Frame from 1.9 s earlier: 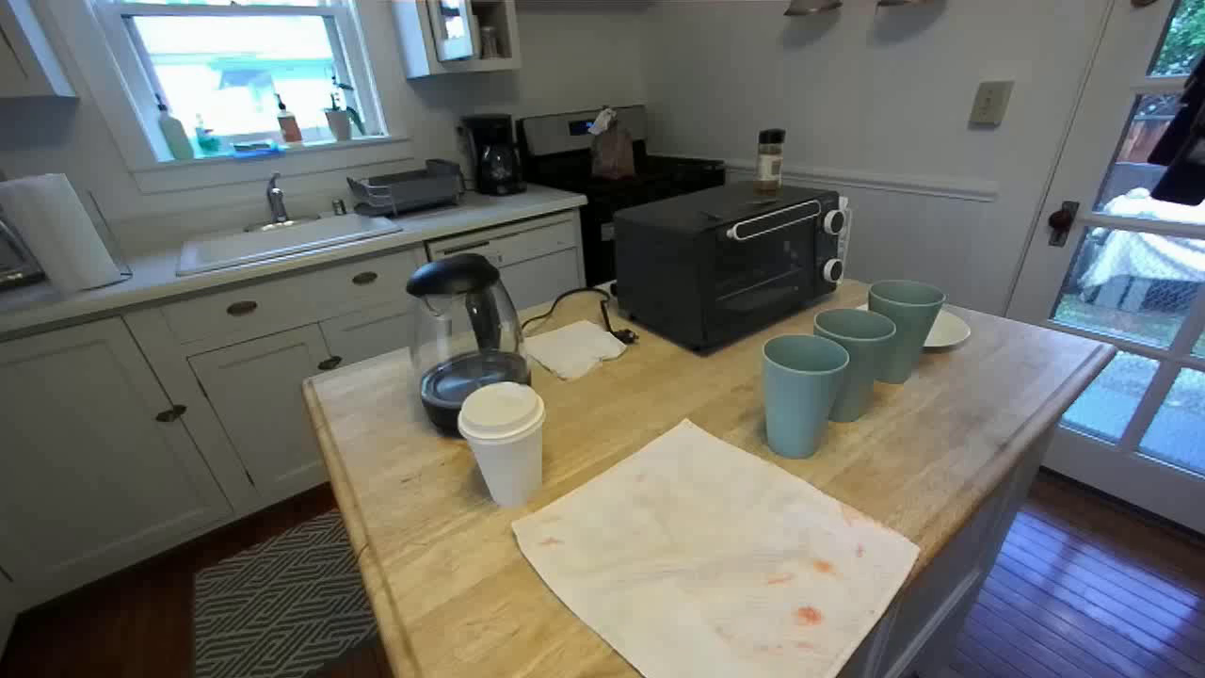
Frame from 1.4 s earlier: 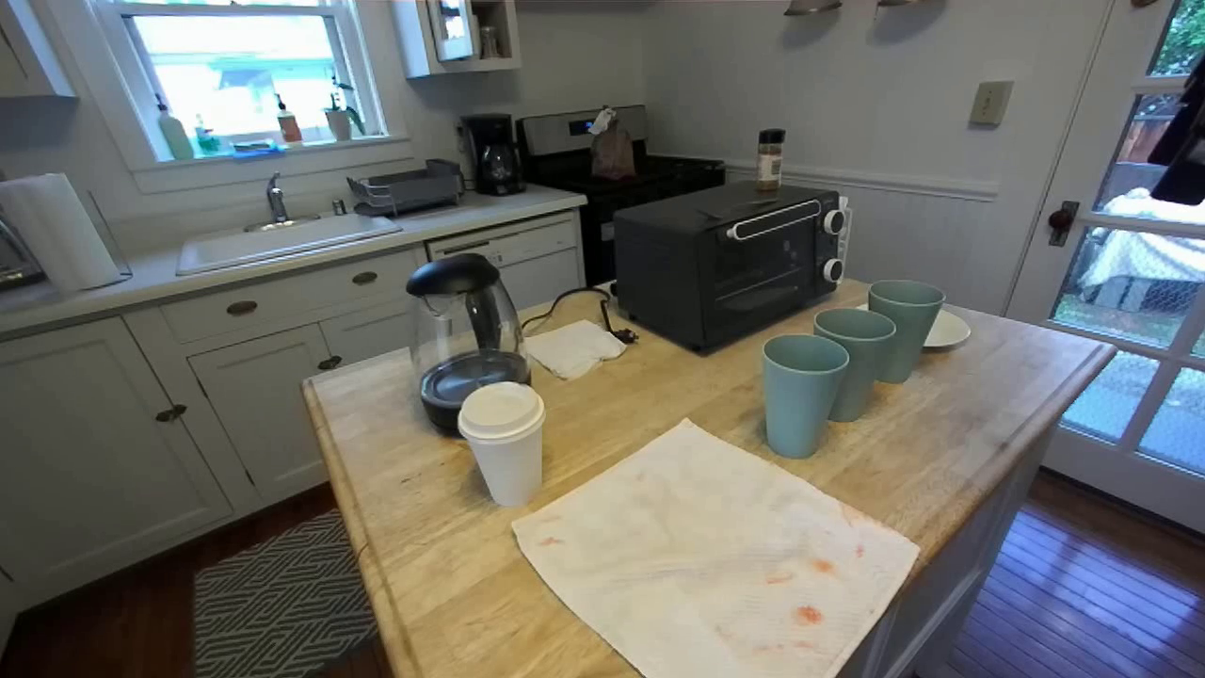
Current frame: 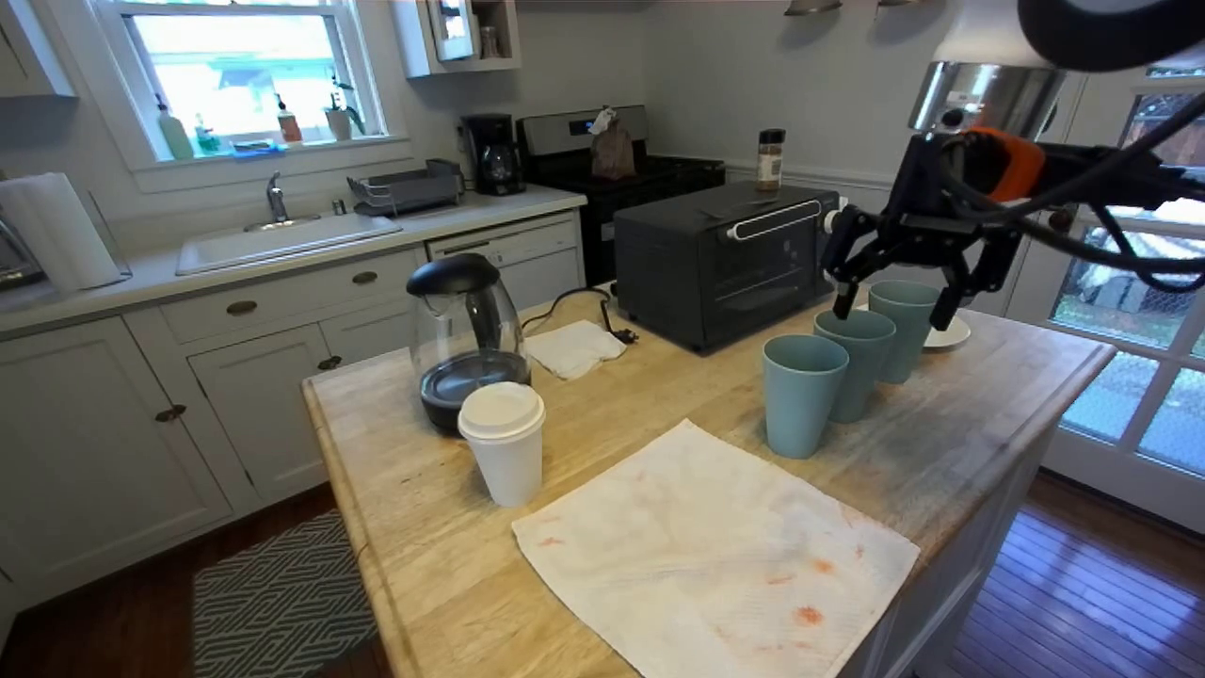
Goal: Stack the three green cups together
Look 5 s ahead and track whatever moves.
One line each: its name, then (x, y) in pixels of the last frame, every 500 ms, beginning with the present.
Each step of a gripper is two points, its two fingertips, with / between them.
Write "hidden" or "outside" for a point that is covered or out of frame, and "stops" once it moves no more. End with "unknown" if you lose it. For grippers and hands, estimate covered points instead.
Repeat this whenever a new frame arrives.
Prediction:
green cup: (802, 395) (802, 395) (802, 395) (802, 395) (800, 395) (793, 391) (789, 373) (796, 339) (800, 321) (800, 322) (797, 274)
gripper: (934, 324)/(845, 315) (913, 355)/(825, 343) (897, 372)/(812, 359) (873, 387)/(813, 377) (844, 393)/(829, 390) (834, 390)/(830, 389) (824, 366)/(820, 365) (837, 319)/(832, 318) (842, 316)/(838, 315) (842, 317)/(838, 316) (839, 277)/(835, 276)

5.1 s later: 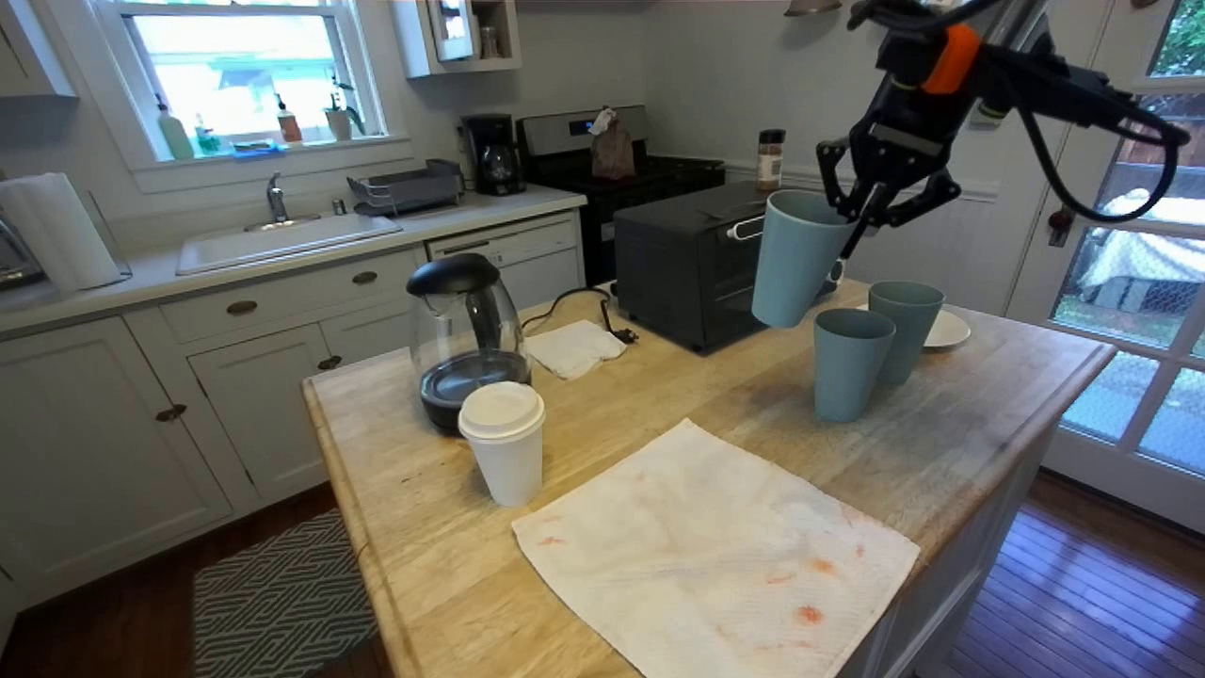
green cup: (796, 258) (830, 238) (849, 247) (859, 270) (861, 296) (855, 324) (849, 352) stops
gripper: (842, 256)/(838, 255) (874, 219)/(870, 218) (907, 241)/(902, 240) (908, 262)/(904, 261) (911, 275)/(905, 274) (909, 284)/(905, 284) (934, 266)/(887, 258) (964, 264)/(890, 256) (975, 287)/(903, 283) (958, 316)/(914, 313) (932, 315)/(927, 314)

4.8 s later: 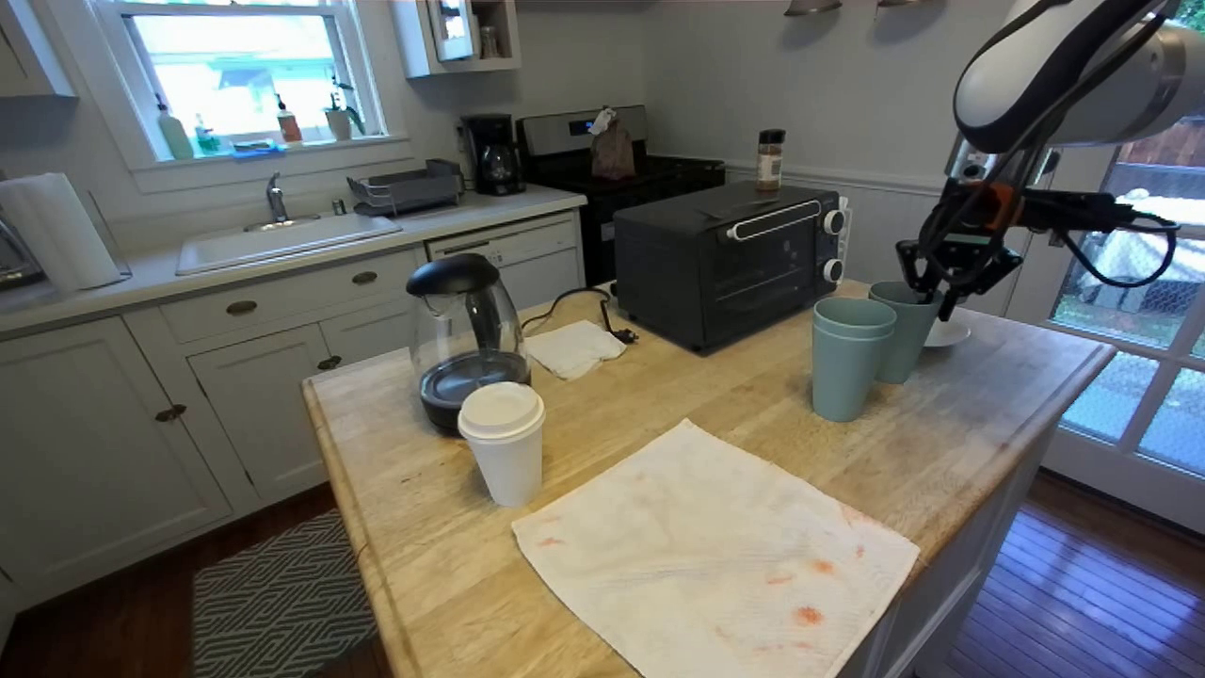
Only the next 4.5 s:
green cup: (900, 331) (891, 321) (886, 262) (898, 211) (900, 204) (890, 230) (882, 253) (878, 270) (860, 315) (849, 343)
gripper: (943, 318)/(921, 317) (929, 308)/(926, 308) (925, 252)/(922, 252) (950, 184)/(947, 184) (951, 179)/(948, 178) (937, 208)/(934, 207) (928, 228)/(925, 228) (923, 242)/(920, 242) (932, 245)/(905, 241) (942, 210)/(886, 202)

